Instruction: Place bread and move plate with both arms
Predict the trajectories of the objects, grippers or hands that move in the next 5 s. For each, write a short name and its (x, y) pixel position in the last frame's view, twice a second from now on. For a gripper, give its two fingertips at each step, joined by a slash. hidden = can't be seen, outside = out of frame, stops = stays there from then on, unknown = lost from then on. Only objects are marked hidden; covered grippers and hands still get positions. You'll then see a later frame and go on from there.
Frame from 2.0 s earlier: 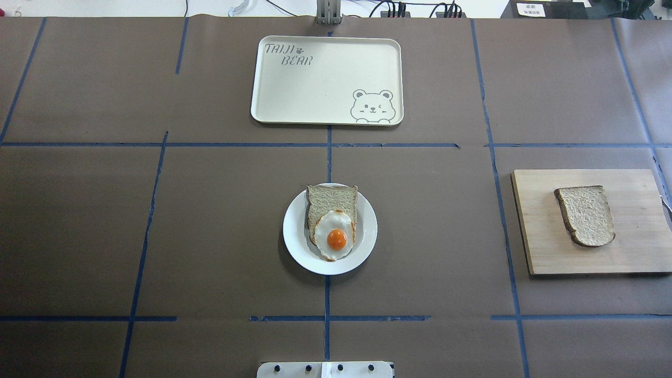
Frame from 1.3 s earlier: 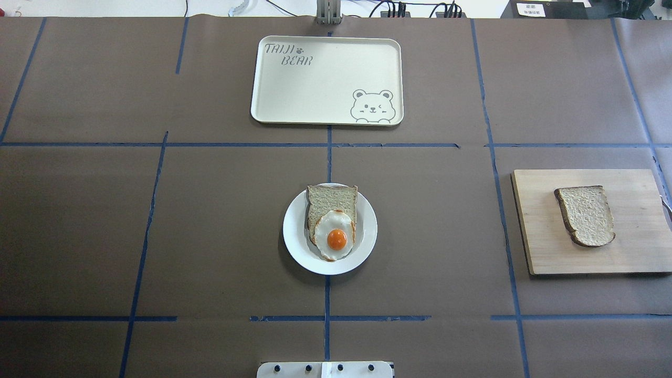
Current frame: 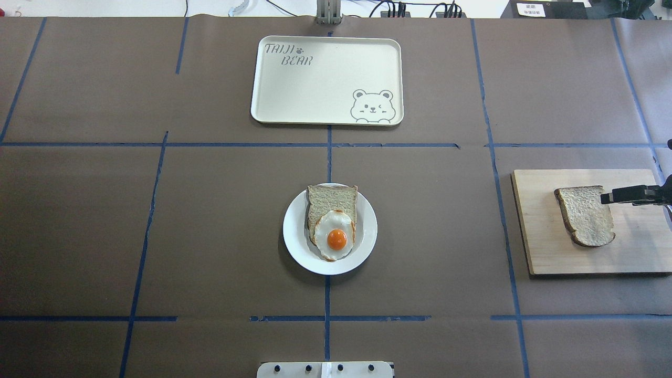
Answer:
plain bread slice: (586, 215) (586, 215) (582, 216) (577, 217) (569, 216) (535, 197) (459, 175) (365, 193) (331, 212) (326, 220) (329, 223)
robot's right gripper: (603, 198)/(632, 200) (591, 202)/(618, 203) (590, 201)/(606, 202) (596, 201)/(597, 201) (590, 199)/(590, 199) (565, 179)/(565, 179) (484, 151)/(485, 152) (383, 172)/(383, 172) (345, 193)/(345, 193) (345, 204)/(345, 204) (353, 204)/(363, 206)

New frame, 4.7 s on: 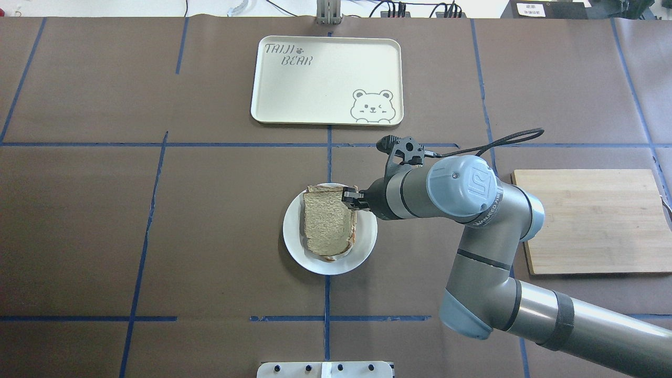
robot's left gripper: outside outside outside outside outside (98, 171)/(128, 164) (212, 203)/(239, 190) (269, 234)/(291, 220) (283, 238)/(303, 226) (289, 238)/(305, 228) (301, 233)/(303, 232)
robot's right gripper: (350, 205)/(351, 205) (365, 195)/(386, 200) (442, 151)/(482, 152) (601, 138)/(640, 128) outside outside stops

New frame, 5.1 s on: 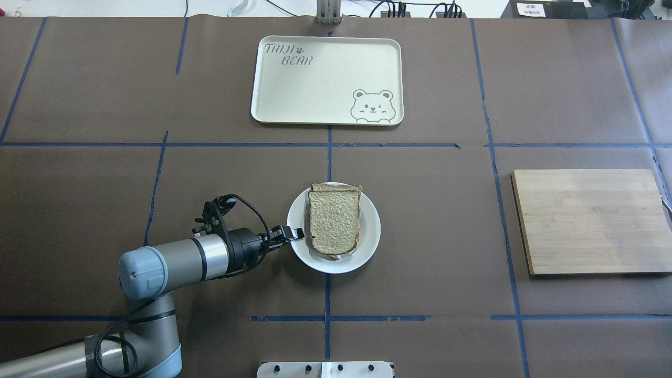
plain bread slice: (335, 220) (334, 196) (328, 125) (331, 73) (326, 69) (325, 71) stops
round white plate: (334, 228) (335, 203) (331, 134) (334, 80) (327, 78) stops
bread slice with fried egg: (336, 219) (335, 195) (329, 124) (331, 72) (324, 70) stops
robot's left gripper: (302, 232)/(303, 232) (304, 215)/(305, 214) (301, 147)/(302, 145) (310, 92)/(310, 91) (304, 89)/(305, 87) (295, 92)/(305, 75) (244, 100)/(266, 76) (140, 94)/(173, 85) outside/(35, 109) outside outside

